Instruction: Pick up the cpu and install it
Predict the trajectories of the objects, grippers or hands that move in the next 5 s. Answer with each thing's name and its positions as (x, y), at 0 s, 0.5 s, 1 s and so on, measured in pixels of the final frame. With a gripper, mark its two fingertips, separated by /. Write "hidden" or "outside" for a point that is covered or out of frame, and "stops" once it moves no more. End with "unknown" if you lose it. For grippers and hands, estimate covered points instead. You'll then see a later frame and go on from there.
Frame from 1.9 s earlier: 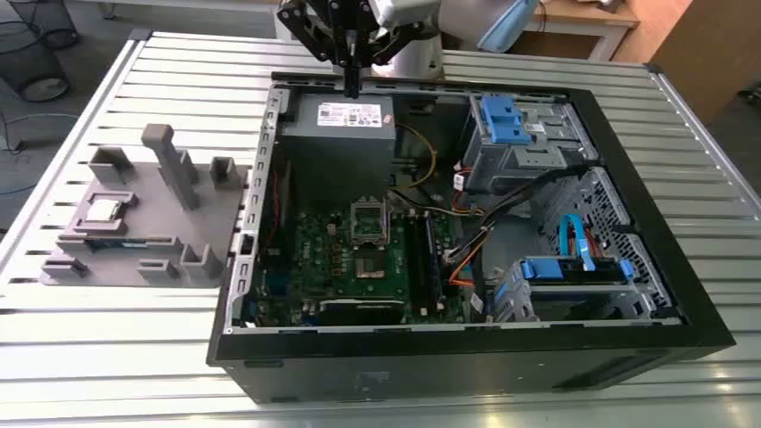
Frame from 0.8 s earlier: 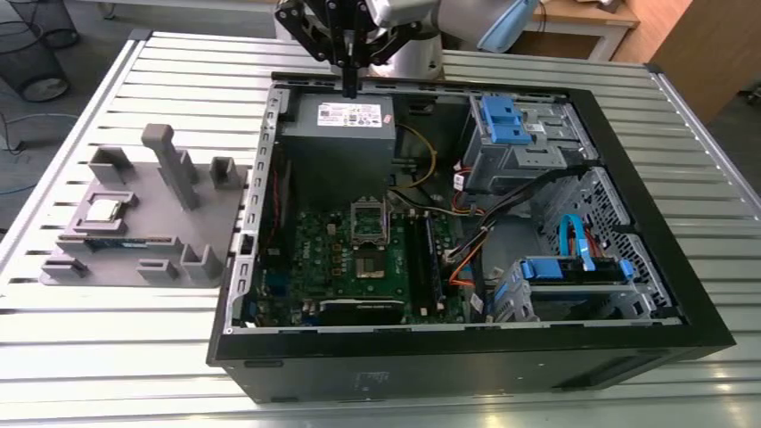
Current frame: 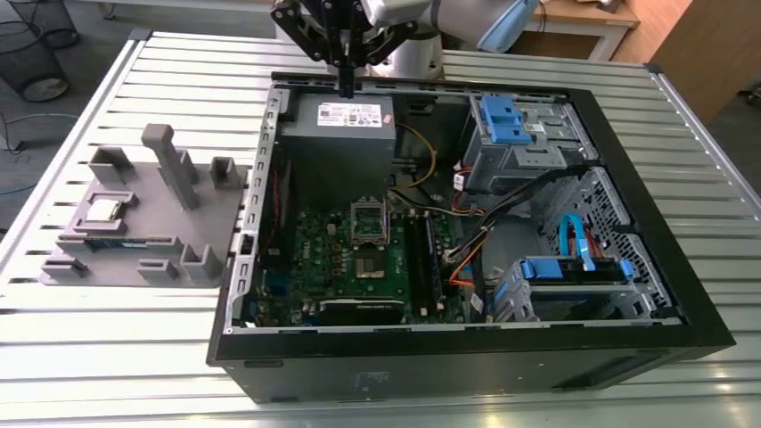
gripper: (348, 95)/(348, 95) (348, 95)/(347, 95) (345, 95)/(345, 95) (341, 95)/(340, 95) (336, 95)/(335, 95) (330, 95)/(330, 94) (324, 94)/(324, 94) (318, 94)/(318, 94) (313, 94)/(312, 94) (307, 94)/(306, 94) (302, 94)/(301, 94)

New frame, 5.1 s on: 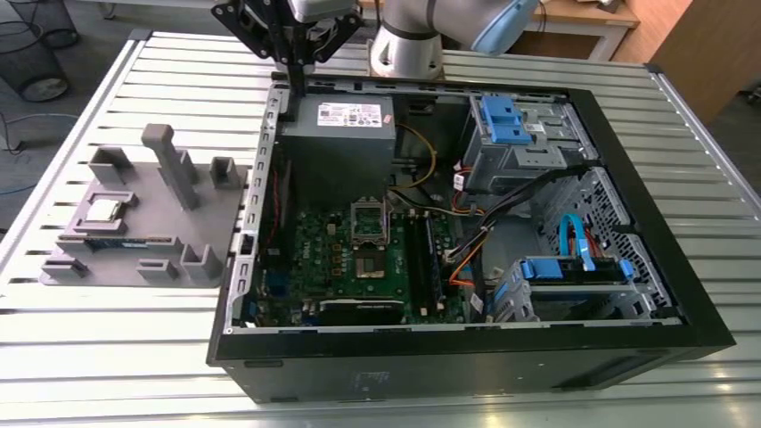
gripper: (301, 94)/(301, 94) (299, 94)/(299, 94) (299, 94)/(298, 94) (297, 94)/(296, 94) (293, 94)/(293, 94) (290, 94)/(289, 94) (286, 94)/(286, 93) (282, 93)/(282, 93) (278, 93)/(277, 93) (273, 93)/(273, 93) (269, 93)/(268, 93)

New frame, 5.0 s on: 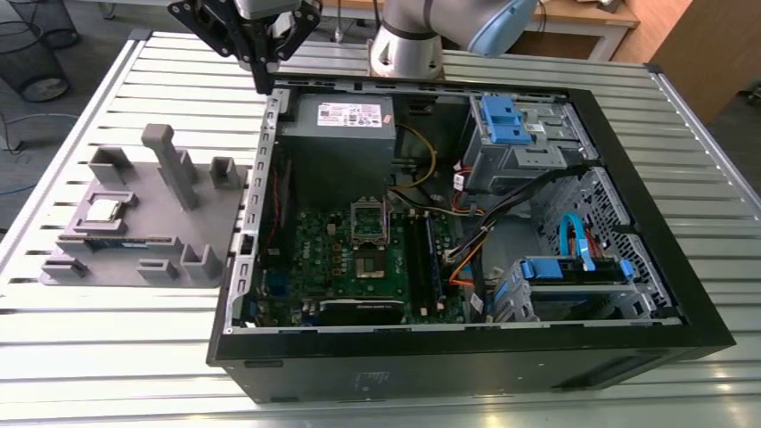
gripper: (269, 93)/(268, 93) (264, 93)/(264, 93) (260, 93)/(259, 93) (255, 93)/(255, 93) (251, 93)/(251, 93) (248, 92)/(248, 92) (246, 92)/(246, 92) (244, 92)/(244, 92) stops

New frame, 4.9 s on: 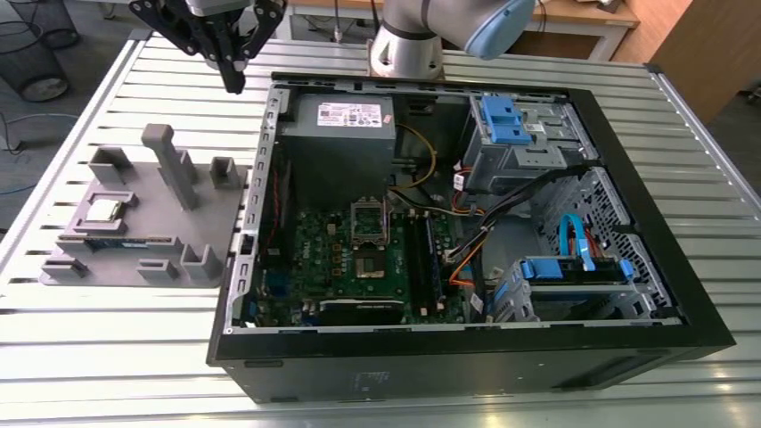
gripper: (239, 92)/(239, 92) (238, 92)/(237, 92) (236, 92)/(235, 92) (234, 92)/(234, 92) (233, 92)/(232, 92) (231, 92)/(230, 92) (229, 92)/(228, 92) (227, 92)/(226, 92) stops

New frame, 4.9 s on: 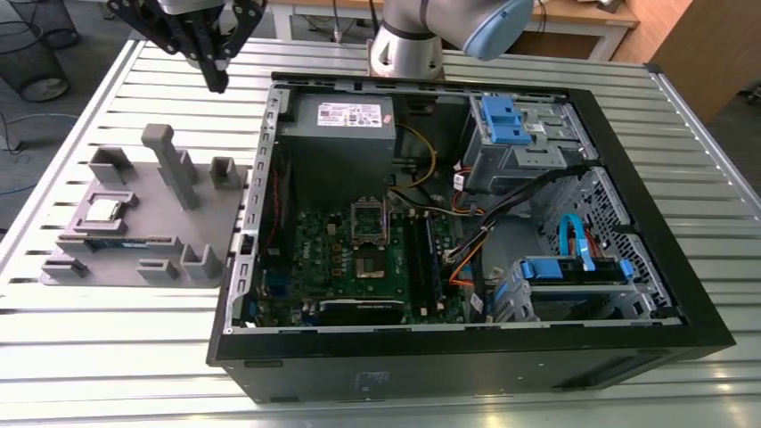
gripper: (223, 92)/(222, 92) (219, 92)/(219, 92) (217, 92)/(216, 92) (217, 92)/(216, 92) (212, 93)/(211, 93) (203, 94)/(202, 94) (191, 96)/(190, 96) (181, 99)/(181, 99) (176, 101)/(175, 101) (172, 104)/(171, 104) (168, 106)/(167, 106)

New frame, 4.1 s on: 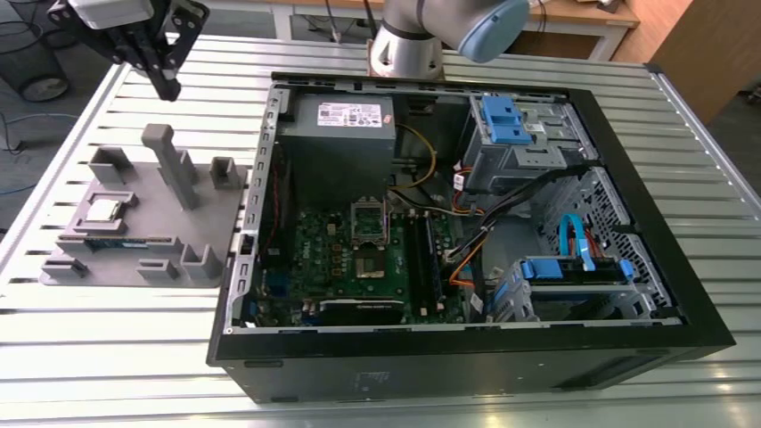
gripper: (175, 101)/(175, 101) (171, 104)/(170, 104) (167, 107)/(167, 107) (163, 109)/(162, 109) (159, 111)/(158, 111) (156, 115)/(155, 115) (153, 117)/(153, 117) stops

